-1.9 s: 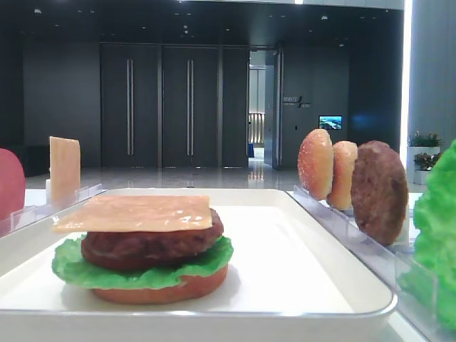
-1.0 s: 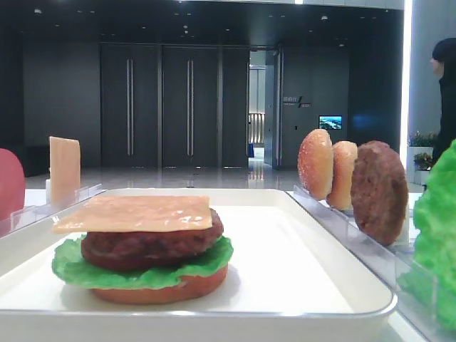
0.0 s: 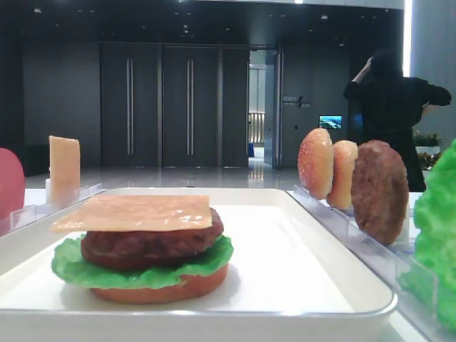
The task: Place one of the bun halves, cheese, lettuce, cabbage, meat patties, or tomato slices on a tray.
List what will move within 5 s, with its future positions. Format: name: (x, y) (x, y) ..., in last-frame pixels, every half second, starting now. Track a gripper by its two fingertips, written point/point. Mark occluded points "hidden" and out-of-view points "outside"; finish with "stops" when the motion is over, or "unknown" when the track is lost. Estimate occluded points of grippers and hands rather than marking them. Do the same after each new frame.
robot's right gripper: outside outside outside (441, 44)/outside (368, 40)/(403, 44) (319, 60)/(353, 64) (312, 87)/(347, 89) (295, 105)/(329, 110) (293, 107)/(326, 112) (286, 131)/(320, 136) (286, 145)/(320, 150)

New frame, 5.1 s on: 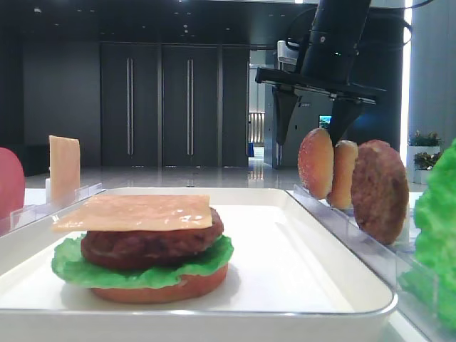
sesame bun half: (316, 164) (314, 163) (306, 152) (304, 117) (303, 82) (271, 45) (232, 21) (169, 38) (137, 96) (136, 127) (129, 140)
robot's right gripper: (286, 146)/(320, 151) (302, 149)/(317, 150) (294, 137)/(309, 140) (284, 100)/(299, 105) (290, 62)/(306, 68) outside/(291, 11) outside outside/(188, 12) (133, 57)/(154, 85) (132, 84)/(152, 110) (129, 92)/(150, 117)

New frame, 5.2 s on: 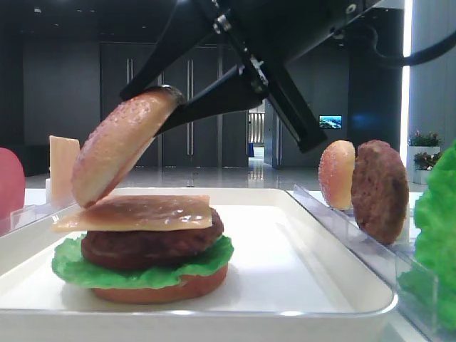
sesame bun half: (125, 145) (123, 147) (123, 148) (126, 151) (128, 153) (132, 157) (138, 162) (144, 167) (153, 179) (162, 191) (162, 191)
robot's right gripper: (123, 103)/(143, 128) (120, 106)/(141, 130) (120, 106)/(141, 130) (126, 111)/(146, 134) (129, 113)/(149, 137) (130, 116)/(151, 139) (130, 116)/(152, 140) (136, 120)/(173, 156) (148, 140)/(202, 183) (165, 155)/(223, 193) (174, 122)/(230, 161)

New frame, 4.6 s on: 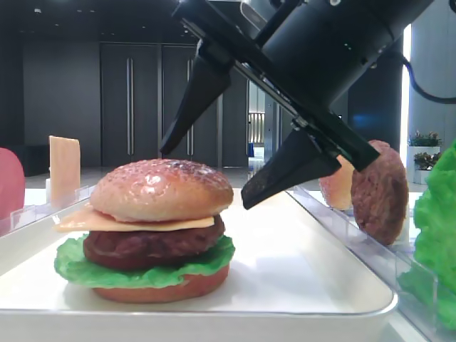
robot's right gripper: (169, 160)/(228, 197) (181, 106)/(235, 146) (232, 57)/(282, 93) (362, 36)/(412, 61) outside outside outside outside outside outside outside

